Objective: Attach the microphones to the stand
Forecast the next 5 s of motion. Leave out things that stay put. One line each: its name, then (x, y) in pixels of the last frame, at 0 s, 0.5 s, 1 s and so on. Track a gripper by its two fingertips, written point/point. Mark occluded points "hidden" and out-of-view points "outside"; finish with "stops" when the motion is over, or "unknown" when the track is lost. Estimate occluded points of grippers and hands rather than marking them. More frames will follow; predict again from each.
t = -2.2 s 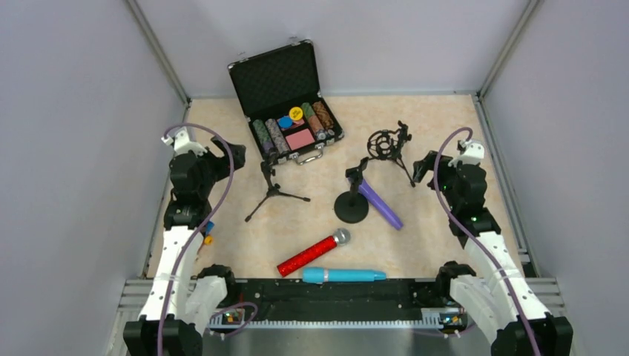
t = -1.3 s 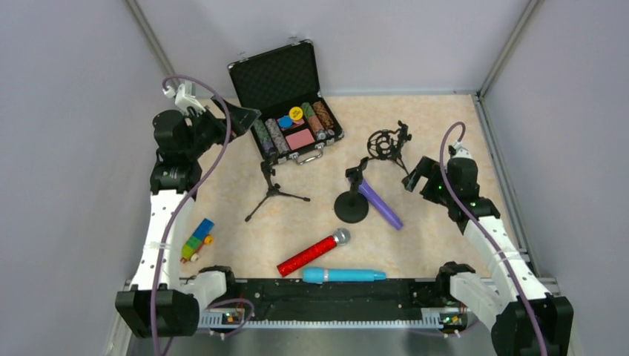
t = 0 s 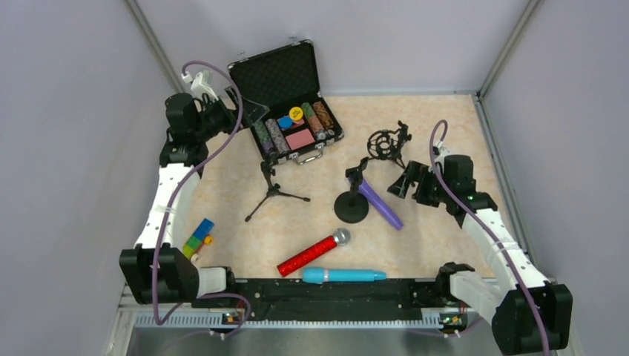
purple microphone: (376, 202) (379, 201) (382, 200) (384, 200) (384, 205) (384, 208) (387, 213) (389, 216) (390, 216) (392, 217) (396, 222)
robot's right gripper: (388, 190)/(411, 196) (376, 204)/(399, 207) (378, 215)/(400, 214) (386, 217)/(394, 217) (380, 220)/(399, 220) (379, 214)/(396, 214) (385, 218)/(392, 219) (382, 212)/(406, 215) (382, 210)/(401, 209) (385, 213)/(395, 213) (388, 219)/(403, 220)

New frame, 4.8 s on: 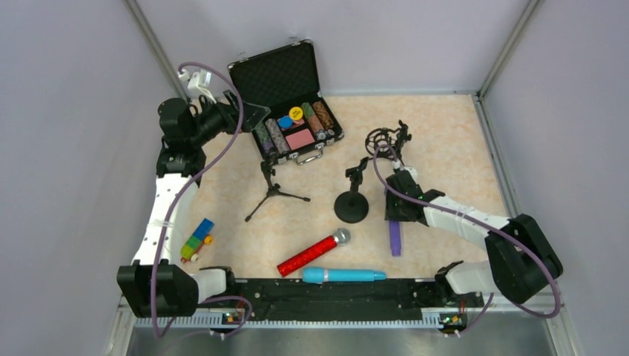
purple microphone: (393, 219) (398, 225) (398, 225) (398, 222) (401, 199) (415, 181) (419, 178) (417, 181) (414, 185) (410, 186) (405, 187)
robot's left gripper: (250, 109)/(268, 108) (250, 108)/(267, 108) (249, 108)/(267, 108) (249, 108)/(267, 108) (249, 108)/(267, 109) (252, 110)/(268, 108) (290, 122)/(306, 122) (333, 159)/(353, 168) (342, 171)/(366, 186) (346, 166)/(370, 181) (351, 168)/(369, 180)
robot's right gripper: (388, 215)/(397, 215) (386, 219)/(407, 220) (392, 219)/(401, 218) (392, 215)/(401, 215) (393, 193)/(403, 193) (406, 174)/(416, 173) (410, 171)/(419, 170) (408, 174)/(417, 174) (405, 178)/(414, 178) (402, 179)/(412, 179) (397, 179)/(406, 179)

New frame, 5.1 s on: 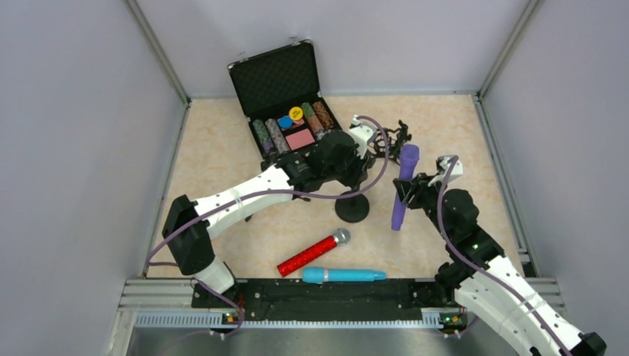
purple microphone: (404, 187) (404, 160) (406, 152) (409, 152) (412, 152) (412, 156) (409, 163) (406, 167) (404, 169) (399, 170) (396, 174)
black round-base microphone stand: (354, 195) (361, 198) (367, 203) (365, 212) (363, 221) (362, 222) (362, 222) (362, 222) (362, 221) (364, 217) (365, 215)
robot's left gripper: (358, 172)/(366, 177) (367, 179)/(373, 189) (374, 189)/(376, 201) (372, 199)/(372, 213) (372, 200)/(372, 214) (368, 175)/(373, 207) (359, 174)/(361, 207) (364, 185)/(363, 217) (368, 185)/(366, 216) (369, 199)/(369, 203) (370, 195)/(369, 205)
robot's right gripper: (395, 179)/(405, 178) (395, 154)/(406, 152) (396, 146)/(407, 143) (401, 145)/(412, 142) (402, 147)/(413, 144) (403, 150)/(413, 147) (399, 157)/(410, 153) (397, 163)/(407, 158) (393, 166)/(403, 160) (391, 167)/(400, 160) (384, 175)/(392, 167)

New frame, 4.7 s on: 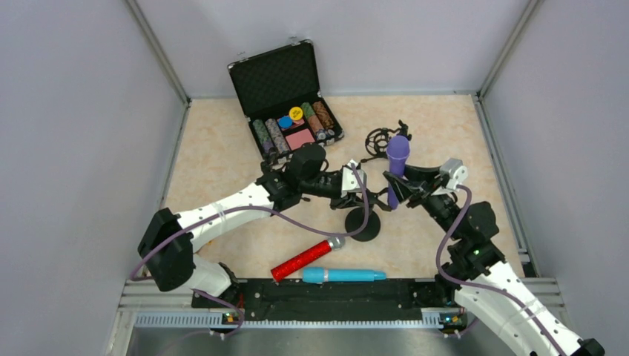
robot's left gripper: (369, 196)/(369, 204) (370, 194)/(370, 205) (370, 193)/(370, 205) (371, 186)/(371, 215) (367, 181)/(370, 212) (357, 166)/(365, 195) (349, 158)/(355, 189) (339, 185)/(344, 213) (350, 196)/(354, 220) (357, 196)/(360, 221) (366, 198)/(367, 222)
robot's right gripper: (385, 170)/(394, 163) (384, 177)/(392, 170) (385, 176)/(392, 169) (383, 176)/(391, 169) (380, 174)/(389, 166) (370, 183)/(392, 163) (379, 185)/(402, 164) (382, 190)/(404, 174) stops

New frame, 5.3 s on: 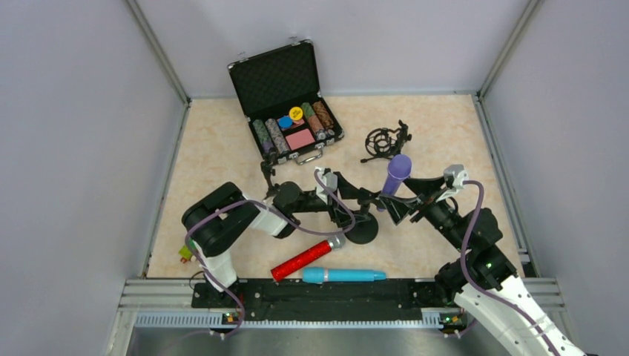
purple microphone: (394, 181) (395, 180) (396, 176) (402, 163) (402, 154) (397, 152) (395, 151) (392, 149) (389, 146) (387, 148) (379, 147)
black round-base microphone stand: (363, 217) (363, 217) (362, 214) (363, 205) (361, 200) (358, 199) (356, 198) stops
robot's left gripper: (371, 197)/(371, 216) (374, 201)/(375, 208) (374, 199)/(374, 207) (377, 183)/(377, 191) (375, 178)/(376, 186) (369, 177)/(369, 185) (368, 176)/(369, 185) (367, 175)/(367, 183) stops
robot's right gripper: (379, 193)/(401, 178) (379, 194)/(401, 178) (384, 200)/(406, 182) (385, 206)/(406, 182) (380, 210)/(399, 184) (364, 207)/(379, 184) (355, 205)/(367, 185) (350, 210)/(360, 194) (349, 205)/(359, 193) stops

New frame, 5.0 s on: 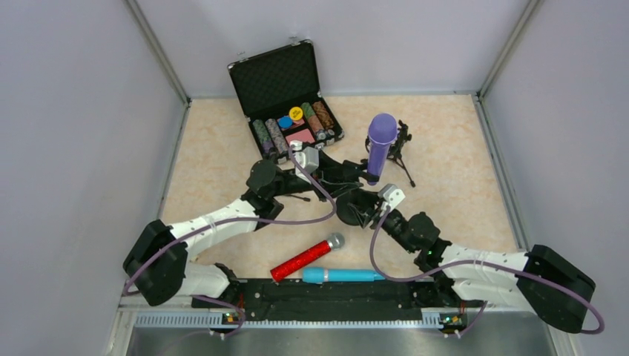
purple microphone: (379, 148) (372, 145) (365, 142) (358, 145) (349, 141) (344, 140) (350, 139) (360, 135) (362, 116) (365, 96) (370, 83)
black round-base microphone stand: (354, 196) (351, 197) (349, 197) (346, 196) (344, 195) (344, 195) (336, 191) (326, 189) (326, 179) (327, 170) (341, 157)
robot's left gripper: (363, 174)/(364, 182) (355, 172)/(357, 181) (350, 170)/(352, 179) (348, 172)/(349, 180) (338, 168)/(341, 176) (337, 168)/(339, 177) (335, 165)/(337, 174) (332, 161)/(335, 170) (327, 147)/(330, 155) (337, 132)/(341, 139) (347, 118)/(352, 124)
robot's right gripper: (350, 201)/(362, 190) (347, 204)/(359, 193) (344, 204)/(356, 193) (343, 202)/(356, 190) (341, 201)/(354, 190) (343, 203)/(358, 191) (350, 204)/(372, 186) (353, 210)/(373, 190) (353, 213)/(373, 194) (369, 205)/(391, 188) (378, 202)/(401, 188)

